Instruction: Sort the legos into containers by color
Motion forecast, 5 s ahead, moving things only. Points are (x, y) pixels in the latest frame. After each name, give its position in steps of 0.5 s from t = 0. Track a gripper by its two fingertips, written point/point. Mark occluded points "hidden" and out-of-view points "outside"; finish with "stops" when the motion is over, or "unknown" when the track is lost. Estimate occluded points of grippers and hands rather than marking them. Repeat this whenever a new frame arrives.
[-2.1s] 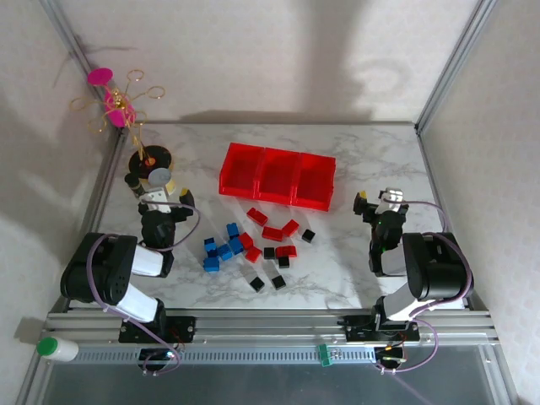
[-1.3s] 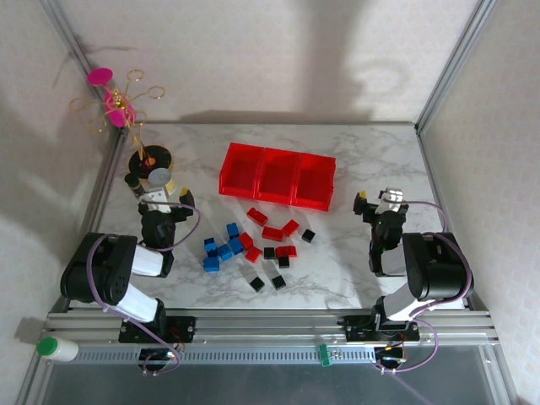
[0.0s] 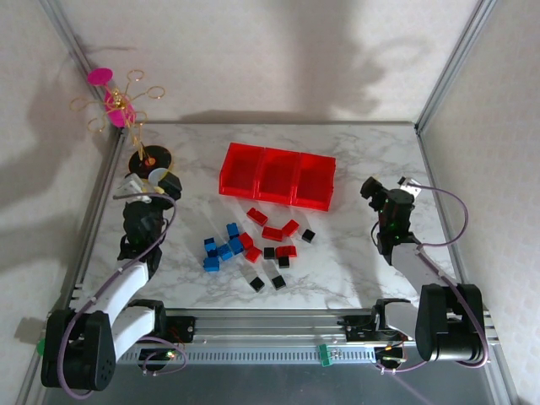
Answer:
robot's left gripper: (143, 187)/(167, 173) (177, 200)/(200, 189) (216, 221)/(243, 214) (235, 233)/(263, 230) (241, 234)/(267, 232) (251, 228)/(276, 226) (247, 234)/(267, 233) (250, 236)/(263, 235) (251, 235)/(261, 235) (240, 188)/(250, 187) (235, 163)/(244, 161)
robot's right gripper: (374, 181)/(397, 197) (321, 200)/(346, 209) (284, 227)/(311, 229) (283, 234)/(310, 239) (289, 232)/(315, 238) (294, 230)/(320, 237) (290, 233)/(316, 239) (289, 235)/(314, 241) (288, 235)/(314, 241) (284, 221)/(309, 227) (280, 213)/(304, 220)

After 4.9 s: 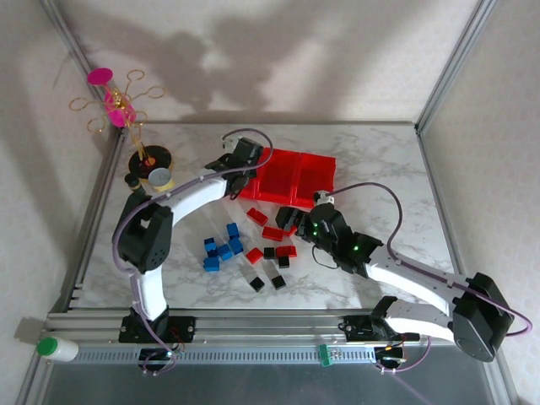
robot's left gripper: (233, 164)/(243, 162) (235, 165)/(247, 164) (229, 164)/(245, 161) (245, 208)/(265, 205) (244, 222)/(265, 215) (250, 221)/(269, 216) (254, 218)/(267, 214) (251, 217)/(260, 215) (239, 194)/(248, 192) (235, 163)/(243, 161) (237, 161)/(246, 161)
robot's right gripper: (281, 213)/(306, 220) (281, 211)/(306, 218) (286, 209)/(310, 216) (291, 224)/(314, 231) (296, 224)/(318, 233) (296, 225)/(318, 233) (296, 225)/(318, 233) (293, 224)/(314, 232) (284, 217)/(304, 223) (280, 213)/(300, 218) (281, 207)/(301, 213)

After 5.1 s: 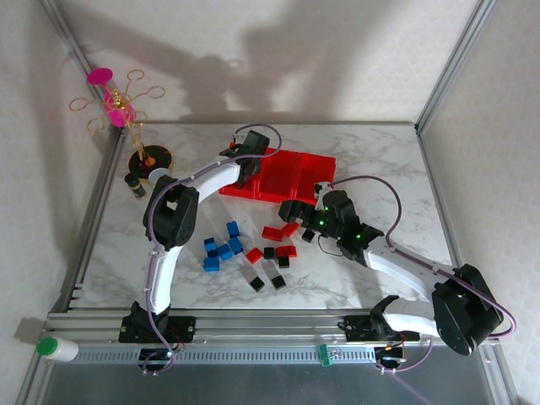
robot's left gripper: (236, 162)/(247, 162) (233, 158)/(246, 157) (251, 198)/(266, 198) (261, 220)/(285, 223) (261, 227)/(287, 234) (265, 227)/(287, 232) (260, 231)/(281, 236) (258, 222)/(276, 225) (233, 180)/(252, 179) (229, 161)/(245, 158) (232, 161)/(249, 158)
robot's right gripper: (281, 208)/(302, 214) (283, 207)/(304, 214) (294, 221)/(316, 229) (303, 227)/(324, 237) (306, 226)/(327, 237) (306, 227)/(327, 238) (305, 228)/(326, 239) (303, 227)/(324, 237) (293, 214)/(313, 223) (290, 211)/(310, 219) (288, 206)/(308, 214)

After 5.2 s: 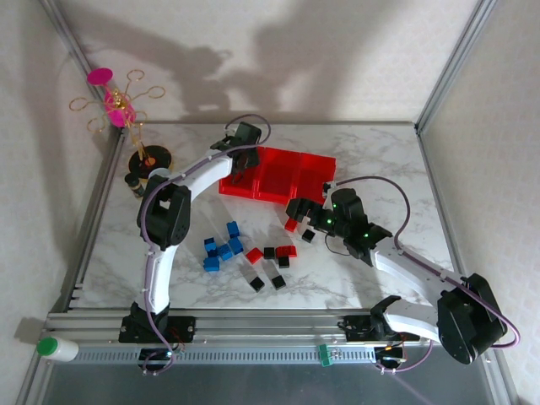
robot's left gripper: (231, 160)/(251, 156) (230, 156)/(250, 152) (243, 181)/(265, 180) (262, 214)/(284, 217) (268, 227)/(288, 232) (281, 224)/(299, 228) (287, 220)/(306, 224) (287, 218)/(299, 221) (285, 219)/(294, 221) (266, 205)/(275, 205) (240, 162)/(249, 160)
robot's right gripper: (288, 207)/(308, 214) (291, 205)/(312, 213) (303, 214)/(324, 223) (309, 231)/(331, 242) (311, 237)/(332, 248) (312, 236)/(333, 247) (312, 237)/(334, 247) (312, 236)/(334, 247) (310, 235)/(332, 245) (301, 226)/(322, 234) (285, 215)/(306, 220)

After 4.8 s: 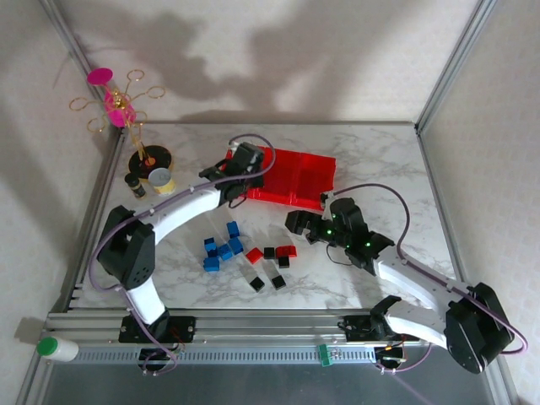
robot's left gripper: (246, 173)/(256, 172) (240, 156)/(248, 154) (237, 157)/(250, 155) (239, 183)/(254, 183) (240, 237)/(256, 241) (246, 250)/(261, 254) (248, 253)/(259, 257) (249, 248)/(258, 251) (243, 220)/(252, 221) (235, 172)/(243, 171) (234, 157)/(244, 156)
robot's right gripper: (287, 219)/(309, 224) (285, 212)/(306, 218) (287, 209)/(309, 215) (292, 218)/(316, 223) (289, 240)/(311, 245) (292, 244)/(314, 250) (293, 243)/(315, 249) (292, 243)/(315, 249) (287, 233)/(310, 238) (279, 220)/(303, 225) (279, 215)/(303, 221)

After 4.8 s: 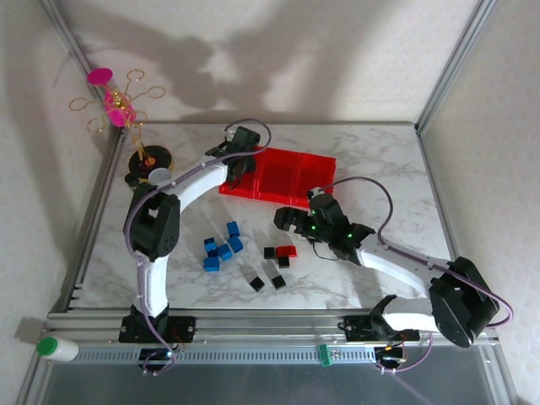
red lego brick: (286, 251) (286, 251) (286, 251) (286, 251) (286, 251) hidden hidden (279, 251) (272, 238) hidden (240, 170)
robot's left gripper: (235, 161)/(243, 160) (233, 157)/(246, 156) (240, 169)/(256, 168) (263, 216)/(279, 221) (278, 234)/(294, 243) (283, 242)/(300, 255) (284, 244)/(295, 253) (281, 240)/(288, 246) (276, 231)/(284, 236) (245, 171)/(255, 171) (240, 154)/(248, 152)
robot's right gripper: (278, 216)/(302, 222) (281, 213)/(304, 219) (296, 210)/(319, 218) (309, 235)/(332, 245) (317, 242)/(339, 254) (319, 245)/(341, 256) (319, 245)/(342, 256) (319, 245)/(342, 256) (318, 243)/(341, 254) (306, 228)/(329, 237) (297, 218)/(321, 225)

